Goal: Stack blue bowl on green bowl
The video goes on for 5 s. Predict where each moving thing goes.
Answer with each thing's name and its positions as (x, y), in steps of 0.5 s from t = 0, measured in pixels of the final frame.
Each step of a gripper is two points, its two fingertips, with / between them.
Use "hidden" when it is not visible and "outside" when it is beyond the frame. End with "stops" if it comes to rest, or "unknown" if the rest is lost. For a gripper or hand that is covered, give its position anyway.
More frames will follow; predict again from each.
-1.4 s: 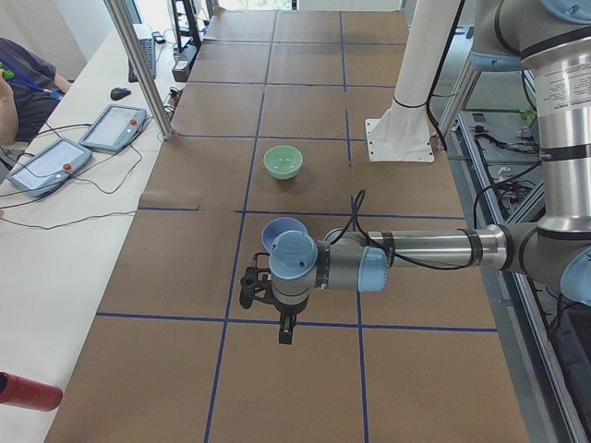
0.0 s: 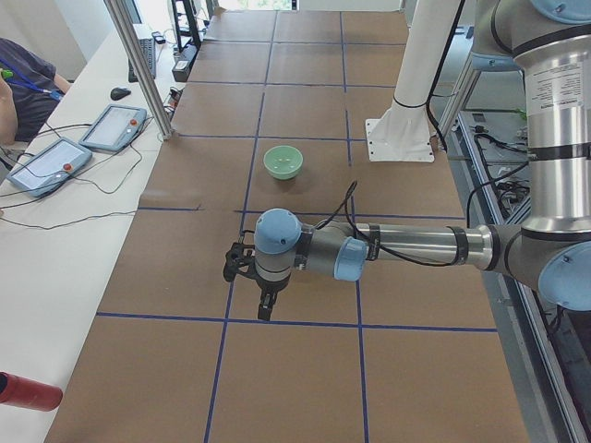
blue bowl: (284, 238) (284, 238) (284, 238) (284, 239) (285, 233) (285, 222) (278, 176) (280, 148) (282, 152) (282, 156) (282, 157)
black robot gripper: (264, 319)/(267, 310) (274, 290)/(276, 281) (282, 274)/(283, 265) (288, 266)/(288, 259) (290, 256)/(290, 250) (291, 243)/(291, 238) (287, 191)/(287, 187) (291, 161)/(290, 158) (294, 164)/(293, 161) (292, 168)/(291, 164) (292, 170)/(291, 165)

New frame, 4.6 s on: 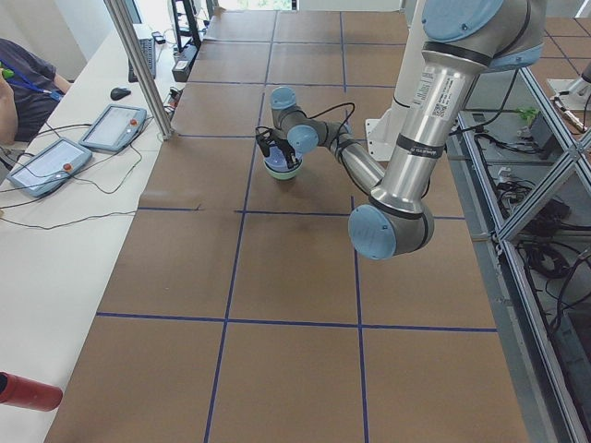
black robot gripper: (292, 168)/(291, 164) (292, 170)/(291, 165) (292, 171)/(291, 165) (293, 172)/(292, 164) (286, 218)/(287, 209) (279, 271)/(280, 261) (272, 324)/(274, 314) (275, 334)/(278, 323) (278, 343)/(281, 332) stops

